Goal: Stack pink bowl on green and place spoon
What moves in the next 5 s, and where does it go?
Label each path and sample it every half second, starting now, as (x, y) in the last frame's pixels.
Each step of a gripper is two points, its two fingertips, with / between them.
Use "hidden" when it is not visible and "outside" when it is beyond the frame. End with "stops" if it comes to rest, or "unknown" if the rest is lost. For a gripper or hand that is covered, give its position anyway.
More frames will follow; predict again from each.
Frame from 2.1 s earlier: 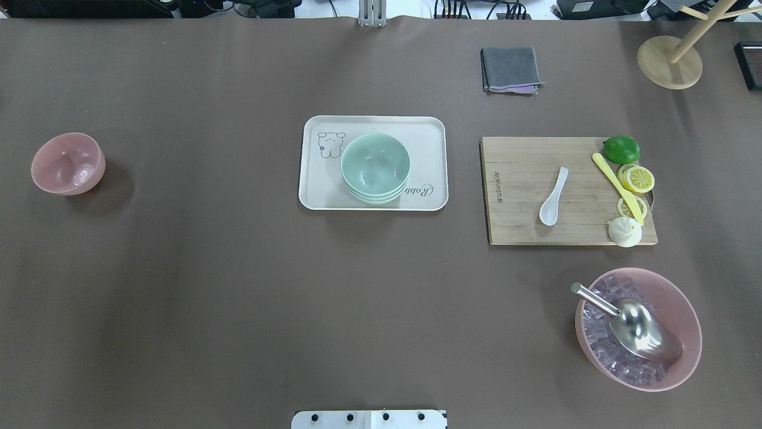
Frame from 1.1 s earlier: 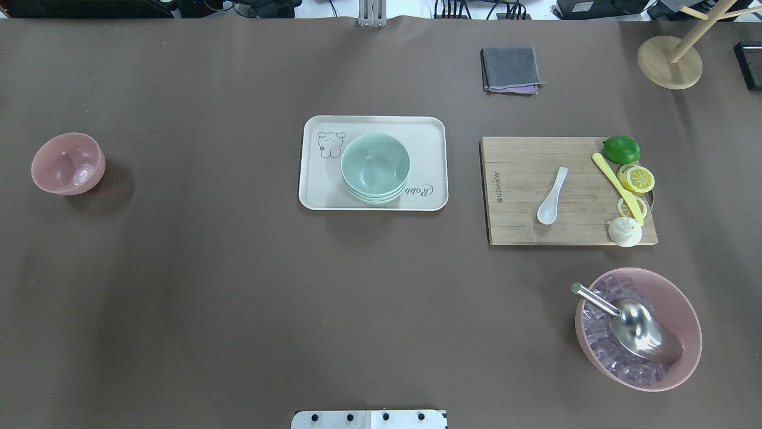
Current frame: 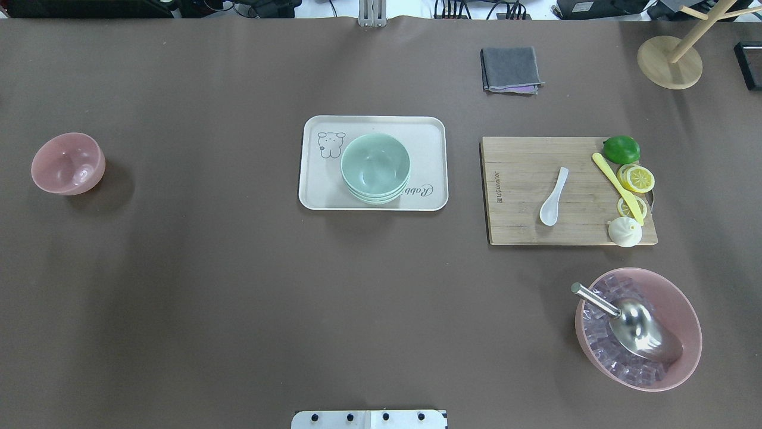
small pink bowl: (68, 163) (68, 163) (68, 163) (68, 163) (68, 163) (70, 163) (112, 141) (216, 91) (329, 99) (378, 152) (383, 157)
robot's left gripper: outside outside outside outside/(26, 158) (16, 158)/(46, 167) (32, 162)/(46, 165) (71, 141)/(73, 142) (182, 97)/(183, 97) (305, 105)/(307, 105) (341, 156)/(343, 156) (346, 160)/(348, 160)
robot's right gripper: outside outside outside (760, 126)/outside (754, 126)/outside (752, 124)/outside (731, 112)/outside (630, 112)/(675, 116) (569, 136)/(615, 138) (552, 154)/(597, 155) (547, 164)/(592, 166)

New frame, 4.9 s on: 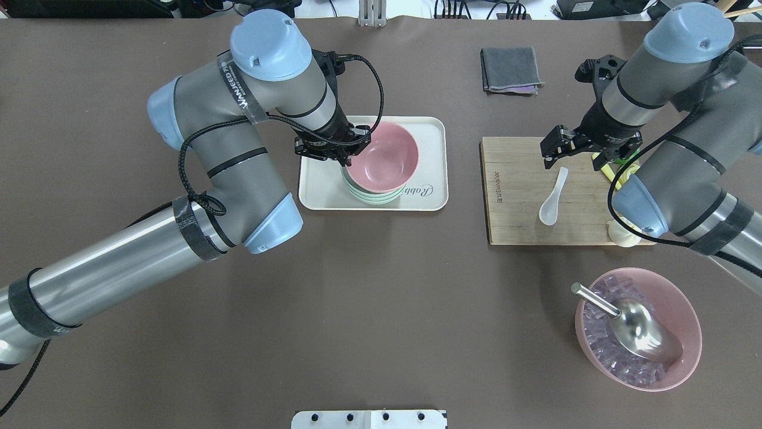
white ceramic spoon: (552, 199) (552, 199) (552, 199) (553, 200) (547, 200) (484, 166) (403, 131) (379, 146) (380, 156) stops
robot's left gripper: (346, 160)/(347, 160) (347, 159)/(349, 158) (329, 150)/(358, 144) (320, 147)/(365, 137) (319, 141)/(363, 130) (257, 123)/(301, 115) (179, 112)/(222, 108) (173, 111)/(215, 108) (144, 114)/(187, 113) (25, 118)/(65, 133) outside/(26, 144)
robot's right gripper: (547, 164)/(592, 165) (534, 169)/(577, 175) (534, 178)/(567, 186) (543, 187)/(568, 193) (549, 189)/(557, 191) (480, 147)/(488, 150) (393, 115)/(401, 119) (385, 114)/(410, 128) (542, 87)/(582, 101) (727, 98)/outside (757, 110)/outside

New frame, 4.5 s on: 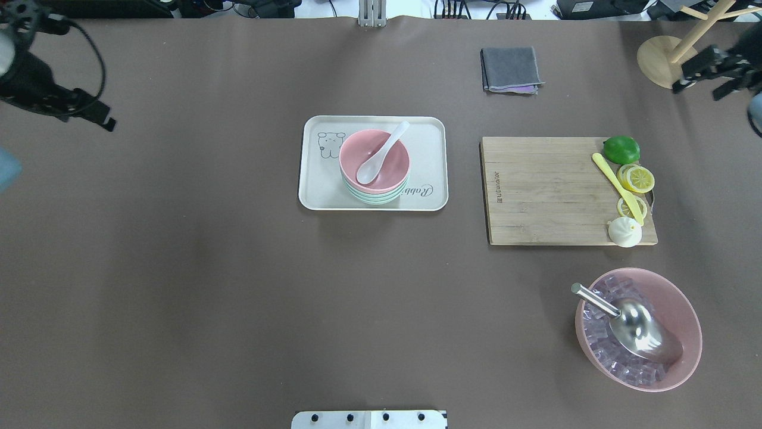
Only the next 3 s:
robot's left gripper: (21, 119)/(62, 134) outside/(25, 145) outside/(24, 148) outside/(24, 151) outside/(21, 157) outside/(17, 147) outside
robot's right gripper: (731, 99)/outside (757, 110)/outside (751, 128)/outside (746, 142)/outside outside outside outside

